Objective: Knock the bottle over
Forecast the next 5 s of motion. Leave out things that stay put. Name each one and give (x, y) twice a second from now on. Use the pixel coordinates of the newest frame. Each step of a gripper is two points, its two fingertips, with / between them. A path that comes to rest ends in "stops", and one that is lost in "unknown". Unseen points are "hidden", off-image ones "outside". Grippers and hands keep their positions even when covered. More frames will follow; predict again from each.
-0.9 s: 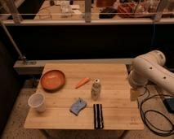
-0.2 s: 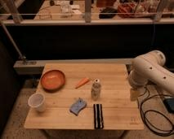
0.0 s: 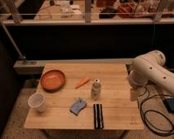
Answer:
robot's right gripper: (134, 101)/(128, 81) (134, 101)/(128, 81) (129, 102)/(123, 82) (125, 102)/(119, 82) (121, 100)/(116, 82) (117, 97)/(112, 83) (113, 92)/(111, 87) (112, 91)/(112, 89) (111, 91)/(111, 89) (111, 91)/(110, 89) (109, 91)/(108, 89)

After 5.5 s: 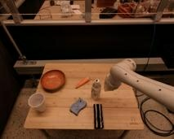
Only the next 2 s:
clear plastic bottle: (96, 90) (93, 90) (90, 90) (87, 89) (85, 89)
robot's right gripper: (107, 90)/(106, 89) (102, 90)/(101, 89) (96, 90)/(96, 89) (92, 90)/(91, 89) (88, 90)/(87, 88)

